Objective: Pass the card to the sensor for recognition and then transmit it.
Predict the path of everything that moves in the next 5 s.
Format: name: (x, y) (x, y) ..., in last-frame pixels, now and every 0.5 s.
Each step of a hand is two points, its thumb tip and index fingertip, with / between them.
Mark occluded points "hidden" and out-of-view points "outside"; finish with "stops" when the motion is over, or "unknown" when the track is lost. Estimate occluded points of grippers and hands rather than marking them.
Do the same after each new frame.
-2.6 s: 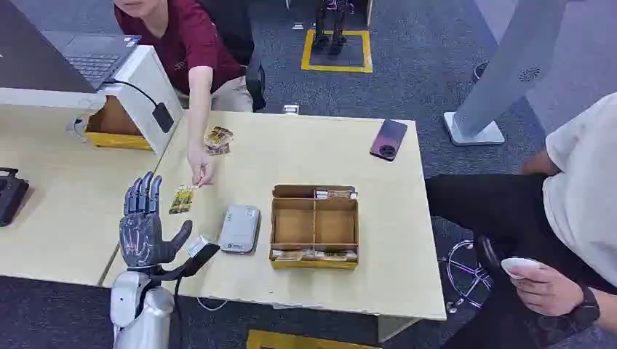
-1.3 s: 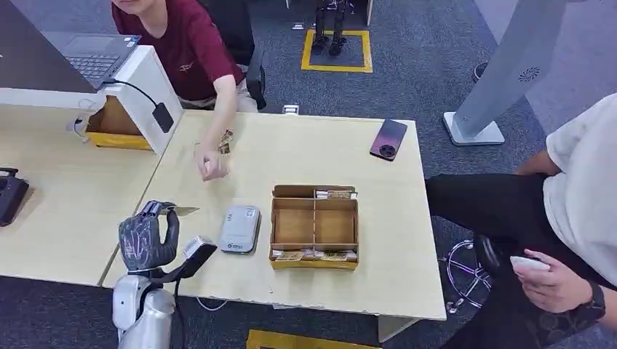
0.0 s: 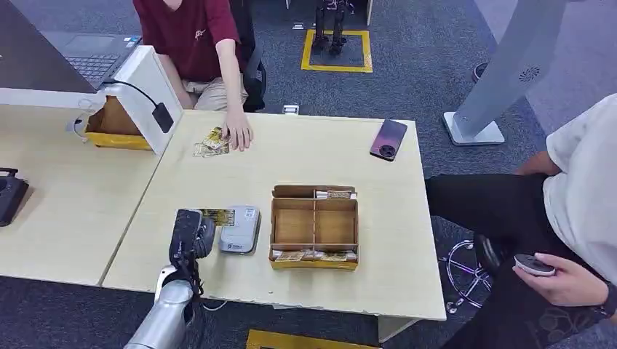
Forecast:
yellow printed card: (216, 217) (227, 222) (230, 223) (227, 222) (229, 224) (229, 221) (207, 204) (184, 185) (176, 174) (173, 173) (200, 158)
light grey card reader: (240, 228) (240, 228) (240, 228) (240, 228) (241, 229) (247, 229) (256, 229) stops
round white and grey remote: (534, 265) (523, 262) (511, 264) (501, 270) (513, 267) (559, 265) (541, 269) (508, 258) (495, 254) (501, 257) (560, 257)
robot hand: (208, 221)/(202, 213) (219, 226)/(214, 215) (224, 226)/(220, 214) (227, 225)/(223, 212) (229, 224)/(224, 213) (223, 222)/(218, 213) (204, 212)/(193, 206) (180, 193)/(167, 190) (170, 181)/(155, 178) (168, 180)/(152, 176) (183, 181)/(161, 181)
right hand of person in maroon: (224, 136)/(233, 148) (224, 136)/(233, 149) (225, 137)/(234, 149) (225, 139)/(234, 152) (223, 145)/(235, 161) (226, 148)/(237, 166) (227, 147)/(242, 165) (197, 136)/(218, 154) (184, 147)/(196, 160) (188, 167)/(192, 174) (204, 154)/(215, 166)
left hand of person in maroon: outside outside outside outside outside outside (119, 6)/(110, 1) outside (94, 9)/(75, 2) outside outside
hand with wristwatch of person in white: (536, 255)/(513, 269) (524, 252)/(503, 267) (509, 254)/(493, 270) (496, 260)/(484, 276) (512, 259)/(494, 271) (571, 264)/(536, 257) (546, 261)/(520, 265) (506, 247)/(489, 260) (492, 244)/(476, 258) (499, 246)/(483, 262) (561, 246)/(536, 257)

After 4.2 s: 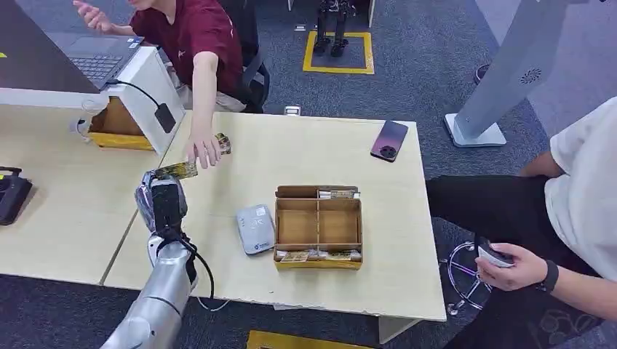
yellow printed card: (174, 172) (172, 174) (219, 148) stops
round white and grey remote: (496, 255) (505, 258) (596, 255) hidden hidden (539, 201) (531, 201) (526, 203) stops
robot hand: (168, 179)/(152, 174) (169, 180)/(151, 177) (193, 181)/(167, 183) (213, 218)/(183, 194) (252, 289)/(235, 244) (290, 309)/(294, 264) (302, 286)/(307, 237) (305, 272)/(309, 222) (307, 277)/(312, 227) (307, 281)/(312, 230) (305, 278)/(307, 227)
right hand of person in maroon: (189, 159)/(193, 168) (187, 172)/(191, 177) (216, 142)/(231, 159) (221, 123)/(230, 142) outside outside outside outside outside (184, 15)/(174, 19) (172, 65)/(167, 70)
left hand of person in maroon: (94, 9)/(75, 2) outside outside outside outside outside outside outside outside outside (172, 67)/(170, 78)
hand with wristwatch of person in white: (492, 245)/(476, 259) (504, 247)/(487, 264) (600, 246)/(569, 252) outside (581, 205)/(565, 204) (551, 198)/(534, 197) (535, 196)/(517, 196) (529, 197)/(511, 197) (527, 200)/(508, 200) stops

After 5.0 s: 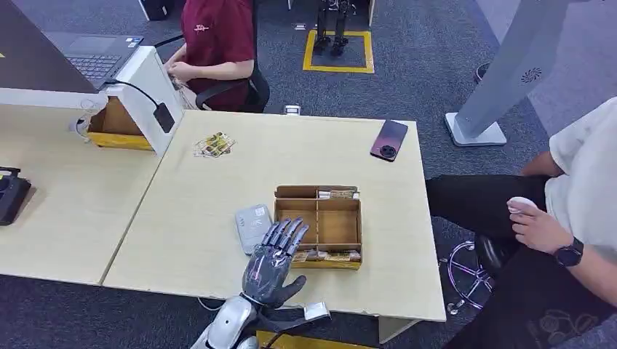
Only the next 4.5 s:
card in clear sleeve: (294, 255) (294, 255) (295, 255) (290, 242) (285, 229) (269, 199) (228, 152) (203, 140) (210, 144) (216, 148)
round white and grey remote: (523, 205) (523, 207) (525, 205) (543, 197) (560, 188) (514, 192) (492, 202) (496, 202) hidden hidden
robot hand: (305, 278)/(307, 227) (301, 276)/(303, 224) (299, 264)/(301, 245) (294, 248)/(294, 234) (288, 232)/(287, 222) (272, 201)/(270, 193) (234, 156)/(231, 146) (207, 142)/(202, 131) (185, 150)/(163, 122) (163, 158)/(124, 114)
right hand of person in maroon: (172, 65)/(167, 70) (182, 76)/(179, 88) (186, 73)/(183, 87) (189, 74)/(187, 87) (192, 74)/(190, 88) (190, 64)/(185, 69) (229, 100)/(229, 113) (205, 136)/(214, 154) (209, 135)/(217, 148) (213, 135)/(220, 142)
left hand of person in maroon: (172, 67)/(170, 78) (178, 76)/(174, 88) (180, 77)/(176, 89) (184, 80)/(180, 92) (188, 84)/(184, 95) (192, 86)/(188, 97) (194, 92)/(190, 102) (183, 85)/(179, 95) stops
hand with wristwatch of person in white: (526, 201)/(507, 203) (527, 204)/(510, 206) (530, 203)/(512, 204) (550, 193)/(530, 195) (569, 183)/(549, 185) (523, 190)/(502, 194) (501, 200)/(480, 204) (506, 200)/(486, 205) outside outside

